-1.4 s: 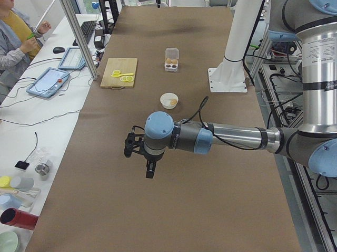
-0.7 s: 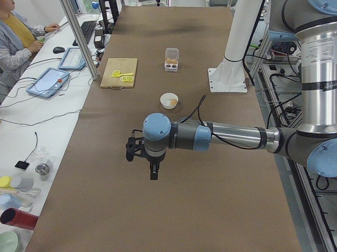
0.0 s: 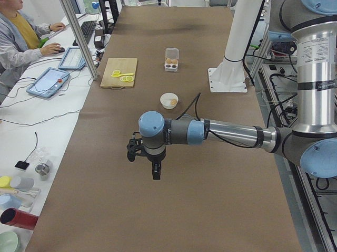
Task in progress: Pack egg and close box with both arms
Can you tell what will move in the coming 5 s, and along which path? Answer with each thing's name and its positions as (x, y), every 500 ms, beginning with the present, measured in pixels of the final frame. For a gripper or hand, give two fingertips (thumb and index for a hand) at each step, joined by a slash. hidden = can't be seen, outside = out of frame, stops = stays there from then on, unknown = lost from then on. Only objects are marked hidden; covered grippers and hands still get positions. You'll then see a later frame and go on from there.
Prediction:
hand on the right: (62, 28)/(66, 27) (70, 26)/(74, 24) (79, 23)/(83, 22) (83, 22)/(87, 21) stops
robot's left gripper: (158, 177)/(159, 158) (159, 174)/(160, 155) (159, 166)/(159, 148) (157, 154)/(154, 136) (154, 123)/(149, 110) (159, 99)/(152, 89) (166, 94)/(158, 87) (172, 96)/(164, 89) (173, 98)/(166, 93) (174, 99)/(167, 95) (174, 100)/(167, 96)

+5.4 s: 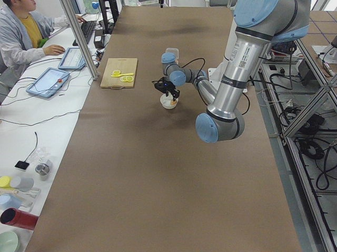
brown egg: (173, 102) (174, 102) (174, 101) (174, 101) (173, 100) (169, 89) (163, 76) (165, 67) (166, 61) stops
robot's left gripper: (174, 101)/(168, 97) (175, 103)/(168, 99) (177, 103)/(171, 99) (178, 103)/(172, 100) (177, 103)/(172, 100) (175, 98)/(170, 94) (166, 80)/(166, 75) (164, 67)/(167, 62) (166, 64)/(171, 61) stops

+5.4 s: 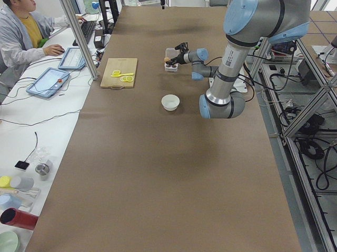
brown egg: (167, 59) (169, 60) (171, 61) (172, 62) (173, 63) (173, 64) (174, 65) (174, 65) hidden hidden hidden
hand on the left: (58, 46)/(64, 50) (58, 46)/(64, 50) (58, 46)/(64, 50) (58, 46)/(64, 50) (58, 46)/(64, 50) (58, 46)/(64, 49) (57, 45)/(63, 48) (58, 44)/(63, 47) (61, 43)/(67, 46) (65, 43)/(71, 45) (66, 43)/(73, 45)
robot's left gripper: (167, 63)/(170, 61) (169, 64)/(173, 62) (170, 64)/(174, 62) (171, 64)/(175, 62) (172, 63)/(177, 62) (173, 63)/(177, 61) (172, 60)/(177, 57) (169, 55)/(175, 51) (156, 67)/(162, 60) (146, 86)/(150, 78) (144, 104)/(146, 94)
robot's right gripper: (163, 10)/(162, 6) (164, 10)/(162, 6) (164, 10)/(162, 7) (164, 11)/(163, 7) (164, 11)/(163, 7) (164, 11)/(163, 7) (163, 11)/(162, 7) (163, 10)/(162, 7) (163, 10)/(161, 7) (160, 11)/(159, 7) (159, 17)/(158, 13)

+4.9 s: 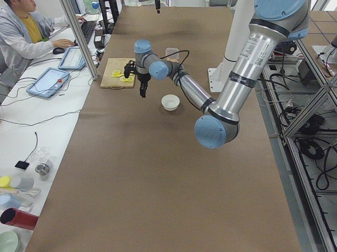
hand on the left: (67, 42)/(74, 44) (63, 45)/(69, 47) (58, 47)/(64, 50) stops
robot's left gripper: (144, 98)/(146, 88) (144, 122)/(147, 110) (145, 133)/(148, 119) (144, 132)/(147, 118) (144, 131)/(147, 116) (144, 129)/(147, 114) (145, 130)/(148, 115) (143, 134)/(147, 119) (147, 152)/(151, 136) (152, 161)/(156, 144) (152, 167)/(156, 149)
robot's right gripper: (159, 14)/(157, 11) (160, 25)/(159, 21) (163, 40)/(163, 39) (167, 47)/(167, 47) (169, 51)/(169, 51) (169, 52)/(169, 52) (167, 49)/(167, 49) (159, 32)/(159, 32) (158, 16)/(158, 14) (159, 8)/(158, 3) (160, 3)/outside

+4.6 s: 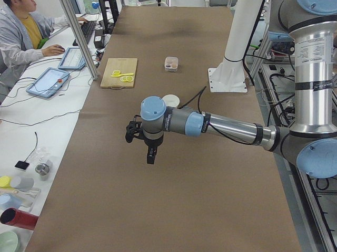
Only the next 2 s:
robot's left gripper: (152, 162)/(156, 144) (152, 168)/(157, 150) (152, 175)/(157, 157) (153, 177)/(157, 159) (153, 178)/(156, 159)

